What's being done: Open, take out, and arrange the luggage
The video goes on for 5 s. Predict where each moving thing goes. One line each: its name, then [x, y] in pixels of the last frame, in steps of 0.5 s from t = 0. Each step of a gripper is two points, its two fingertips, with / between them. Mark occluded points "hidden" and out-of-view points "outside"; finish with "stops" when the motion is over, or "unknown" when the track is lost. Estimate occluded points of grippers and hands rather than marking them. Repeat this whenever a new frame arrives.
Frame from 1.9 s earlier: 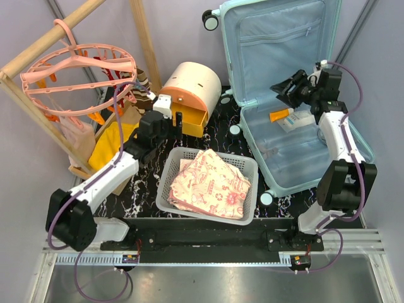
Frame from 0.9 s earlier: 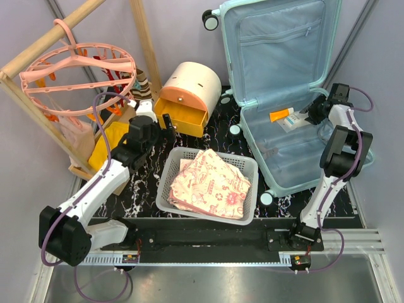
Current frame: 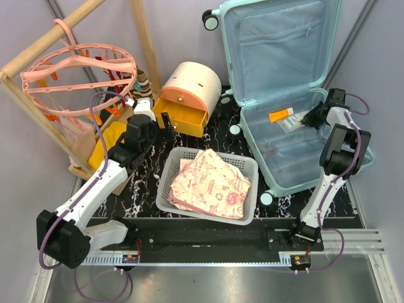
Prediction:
white flat packet: [298, 121] [302, 103] [264, 109] [223, 117] [210, 122] [188, 120] [182, 113] [182, 114] [188, 115] stops
pink round clip hanger: [79, 77] [79, 77] [79, 77] [79, 77] [79, 77] [73, 71] [69, 66] [69, 64] [76, 62] [81, 66] [85, 68]
robot's left gripper: [151, 131]/[172, 128] [160, 118]/[181, 117] [204, 108]/[220, 110] [215, 107]/[225, 108] [212, 111]/[212, 111] [173, 117]/[173, 117] [171, 107]/[171, 107] [171, 111]/[171, 111] [167, 115]/[177, 103] [173, 125]/[183, 121] [185, 131]/[192, 130]
robot's right gripper: [302, 122]/[302, 122] [312, 104]/[312, 104] [247, 105]/[247, 105] [228, 114]/[228, 114] [225, 114]/[227, 115] [224, 108]/[228, 110] [224, 110]/[229, 112] stops

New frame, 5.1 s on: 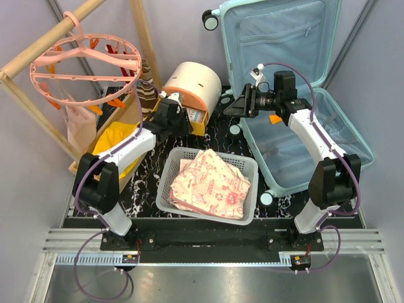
yellow drawer: [184, 117] [186, 111] [186, 110] [186, 110] [186, 110] [186, 110] [186, 109] stops
robot's left gripper: [186, 130]/[192, 129] [190, 117]/[197, 116] [189, 113]/[202, 113] [177, 123]/[190, 125] [176, 128]/[187, 129] [177, 124]/[186, 125] [179, 120]/[187, 121] [180, 120]/[188, 121] [180, 121]/[188, 121] [182, 124]/[190, 123] [181, 129]/[188, 128]
robot's right gripper: [225, 112]/[230, 114] [225, 111]/[231, 113] [225, 110]/[231, 113] [225, 110]/[231, 113] [226, 109]/[231, 112] [226, 105]/[231, 107] [226, 105]/[231, 108] [225, 103]/[231, 105] [225, 103]/[231, 105] [226, 94]/[232, 96] [232, 105]/[238, 104]

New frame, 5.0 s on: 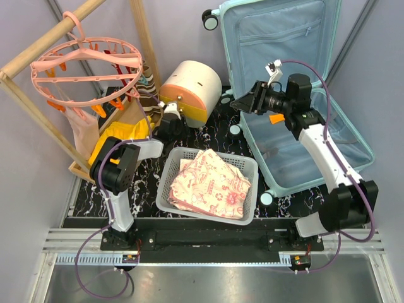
orange tube with white cap: [281, 117] [281, 117] [281, 117] [281, 117] [281, 117] [281, 117] [281, 117] [281, 117] [281, 117] [278, 117] [253, 110]
robot's left gripper: [181, 129]/[188, 129] [177, 124]/[185, 123] [179, 124]/[185, 122] [181, 123]/[185, 122] [178, 129]/[182, 128] [177, 133]/[181, 132] [171, 129]/[185, 129] [163, 131]/[179, 131] [153, 135]/[171, 135] [147, 137]/[168, 138] [139, 134]/[161, 138]
robot's right gripper: [231, 105]/[237, 105] [234, 111]/[240, 110] [234, 111]/[240, 109] [234, 112]/[240, 110] [234, 114]/[240, 112] [235, 115]/[241, 114] [270, 105]/[278, 112] [278, 117]/[283, 125] [281, 117]/[285, 124] [282, 120]/[282, 120] [253, 113]/[253, 113]

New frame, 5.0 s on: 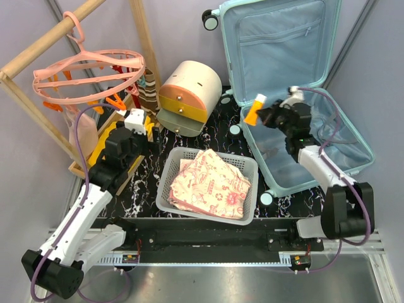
orange tube with white cap: [255, 110] [221, 113] [187, 117] [183, 118] [182, 119] hidden [181, 123] [182, 124] hidden hidden hidden
robot's left gripper: [139, 134]/[161, 138] [138, 137]/[160, 141] [137, 137]/[160, 141] [137, 137]/[160, 141] [137, 137]/[159, 141] [137, 137]/[159, 141] [163, 141]/[184, 143] [182, 128]/[201, 129] [186, 127]/[203, 126] [188, 130]/[204, 129] [192, 124]/[208, 125]
robot's right gripper: [259, 112]/[259, 112] [209, 130]/[209, 130] [192, 122]/[192, 122] [188, 113]/[188, 113] [188, 121]/[188, 120] [187, 123]/[191, 114] [204, 118]/[214, 109] [231, 126]/[244, 121] [237, 128]/[250, 124] [237, 131]/[251, 126] [238, 133]/[252, 129]

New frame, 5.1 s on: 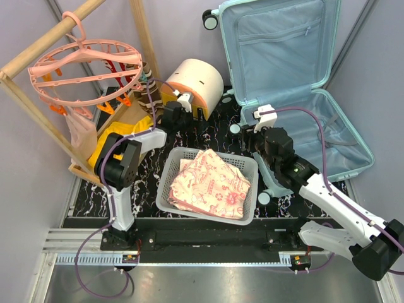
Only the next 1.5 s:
robot's left gripper: [192, 122]/[208, 124] [190, 123]/[206, 127] [183, 124]/[202, 132] [137, 139]/[158, 140]
robot's right gripper: [239, 133]/[253, 128] [241, 133]/[255, 129] [267, 126]/[281, 128] [295, 130]/[310, 133]

